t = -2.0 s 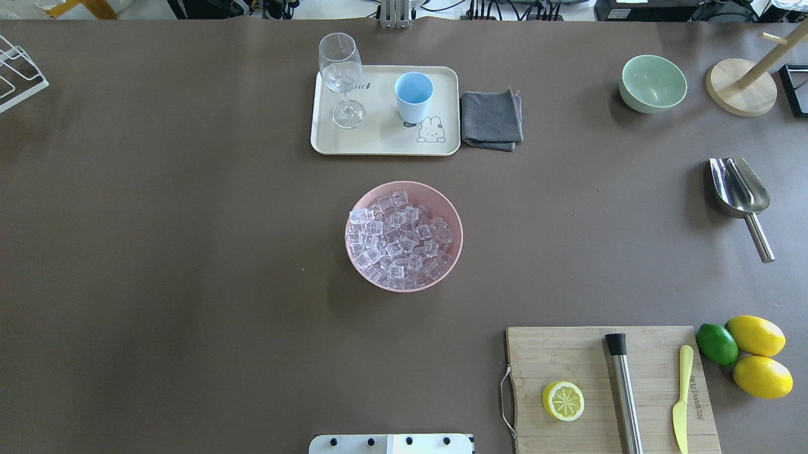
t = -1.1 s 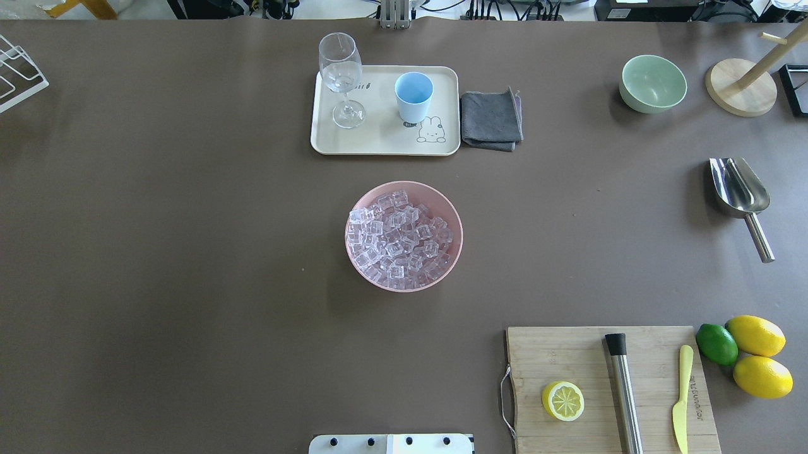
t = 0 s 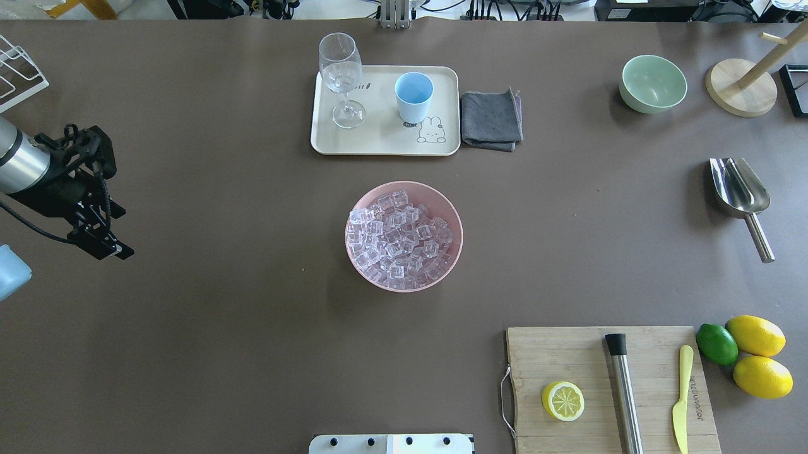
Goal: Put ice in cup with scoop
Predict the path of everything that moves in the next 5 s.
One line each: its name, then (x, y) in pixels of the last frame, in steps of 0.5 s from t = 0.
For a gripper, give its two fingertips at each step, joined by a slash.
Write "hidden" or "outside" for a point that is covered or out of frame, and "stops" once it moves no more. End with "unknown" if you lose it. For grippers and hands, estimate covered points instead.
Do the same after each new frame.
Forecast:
robot's left gripper: (123, 218)/(128, 255) (178, 227)/(177, 267) (188, 232)/(186, 272) (217, 235)/(213, 277) (279, 248)/(276, 294) (315, 251)/(312, 297) (332, 244)/(330, 291) (333, 244)/(336, 289) stops
robot's right gripper: outside outside (792, 209)/outside (759, 219)/(806, 225) (743, 234)/(788, 237) (738, 244)/(779, 246) (740, 249)/(764, 250) (742, 249)/(755, 250) (743, 251)/(753, 251) (750, 252)/(760, 250) (769, 234)/(777, 229)

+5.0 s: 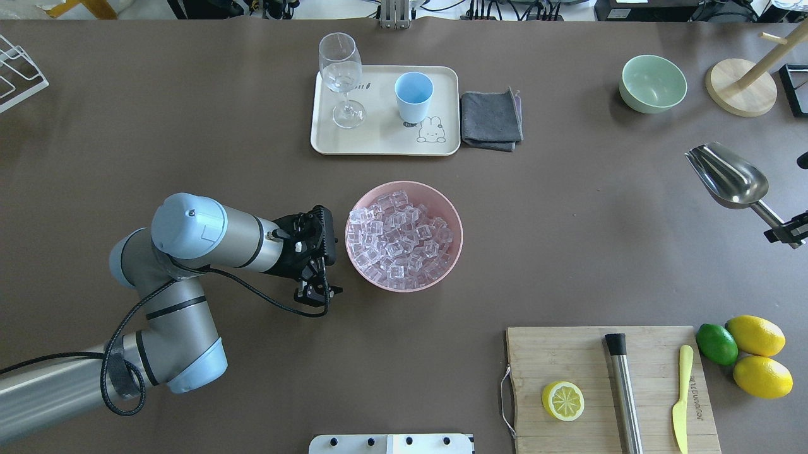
metal scoop: (739, 187) (726, 177) (678, 161) (649, 168) (620, 190) (595, 211) hidden hidden hidden hidden (468, 222)
robot's left gripper: (335, 246)/(338, 291) (335, 247)/(339, 292) (338, 246)/(342, 291) (341, 239)/(346, 284) (333, 227)/(338, 271) (340, 223)/(346, 266) stops
robot's right gripper: (768, 235)/(777, 230) (777, 227)/(784, 220) (742, 198)/(747, 188) (712, 199)/(715, 186) (673, 217)/(674, 204) (663, 219)/(663, 204) (597, 202)/(597, 188) (549, 205)/(548, 191) (538, 208)/(537, 195) (531, 209)/(530, 196) (510, 211)/(510, 199)

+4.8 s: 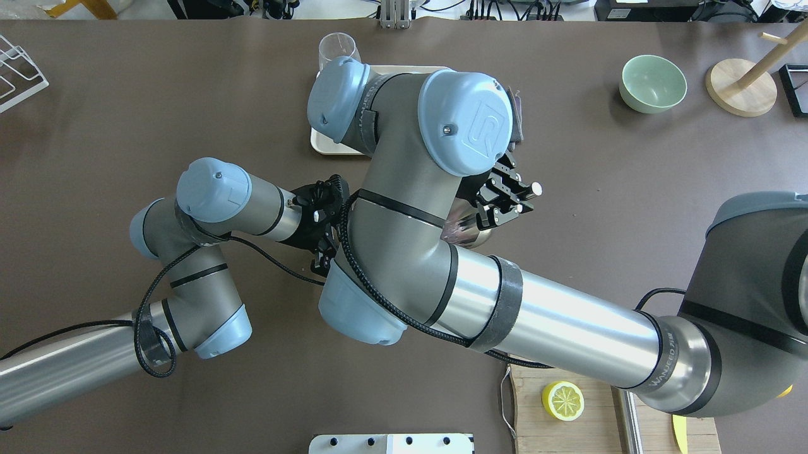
metal scoop: (472, 222) (458, 223) (449, 223) hidden (448, 232) (443, 235) (438, 240) (433, 246) (434, 240) (437, 231) (439, 229)
pink bowl of ice: (404, 236) (404, 236) (404, 236) (404, 236) (404, 237) (405, 240) (405, 245) (405, 255) (408, 254) (412, 250) (414, 248)
clear ice cube: hidden hidden hidden (362, 261) (362, 262) (361, 265) (360, 270) (358, 281) (360, 289) (335, 318) (318, 334)
clear ice cube: hidden hidden hidden (353, 238) (353, 240) (351, 244) (347, 251) (342, 259) stops
robot's right gripper: (516, 212)/(515, 199) (504, 209)/(503, 197) (500, 210)/(499, 198) (502, 215)/(501, 203) (502, 223)/(501, 211) (497, 228)/(496, 216) (491, 232)/(490, 220) (486, 243)/(485, 232) (490, 245)/(489, 234) (497, 236)/(497, 225) (496, 241)/(496, 231)

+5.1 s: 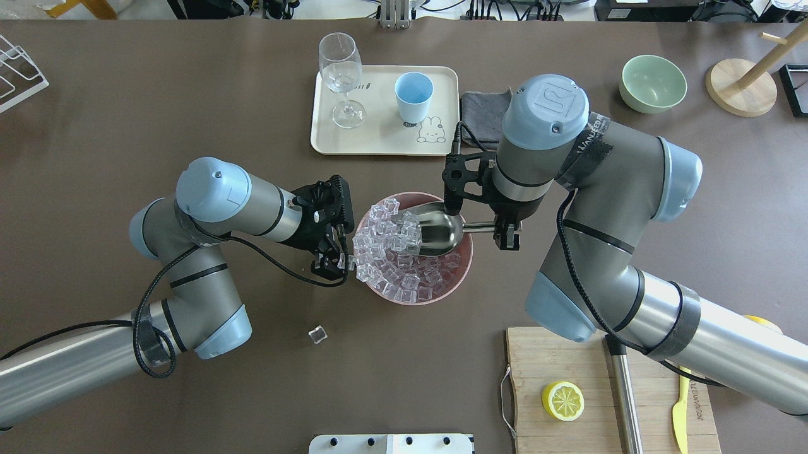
metal scoop: (439, 230) (434, 228) (437, 209) (441, 205) (462, 178) (489, 113) (482, 95) (470, 73) (465, 77) stops
robot's left gripper: (346, 224)/(352, 267) (347, 224)/(352, 267) (347, 224)/(353, 267) (348, 223)/(353, 267) (347, 217)/(353, 261) (339, 203)/(345, 246) (333, 195)/(338, 238) (309, 208)/(312, 253) (280, 222)/(281, 269) (243, 197)/(249, 245) (148, 152)/(160, 197)
robot's right gripper: (494, 242)/(494, 232) (492, 233)/(492, 223) (500, 224)/(499, 213) (514, 218)/(514, 208) (536, 186)/(538, 177) (540, 139)/(544, 131) (523, 113)/(528, 106) (516, 106)/(521, 98) (516, 108)/(521, 100) (520, 103)/(525, 94) (515, 102)/(520, 92)

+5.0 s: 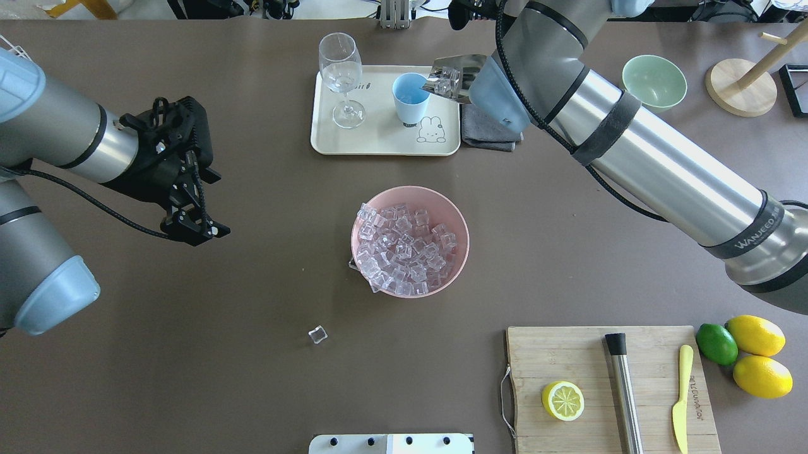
metal scoop: (468, 81) (462, 82) (455, 83) (452, 83) (487, 82) (555, 78) (650, 102) (731, 138) (722, 162) (711, 181) (702, 193)
robot's left gripper: (158, 155)/(169, 201) outside/(14, 169) outside outside outside outside outside outside outside outside outside
robot's right gripper: (516, 102)/(521, 93) (514, 98)/(519, 88) (513, 94)/(517, 85) (515, 93)/(519, 83) (525, 95)/(529, 85) (609, 106)/(616, 97) (712, 167)/(724, 163) (752, 197)/(765, 197) (721, 221)/(732, 222) (712, 238)/(723, 239) (709, 243)/(724, 243)

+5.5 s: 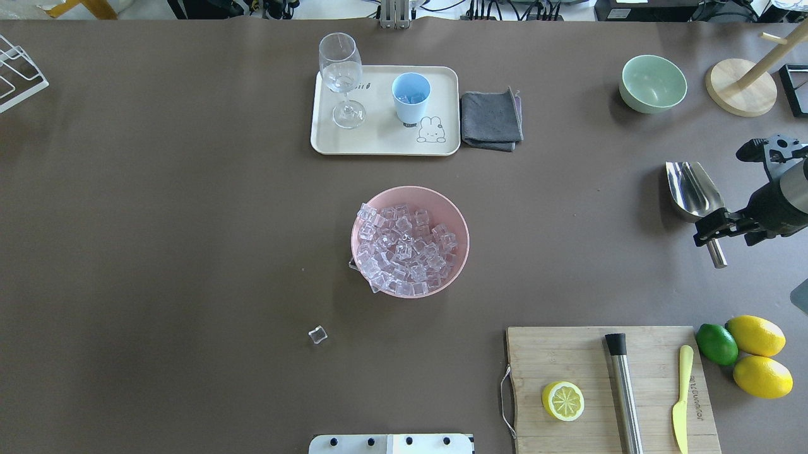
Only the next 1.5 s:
robot's right gripper: (696, 244)/(742, 243) (748, 224)/(796, 220) outside outside

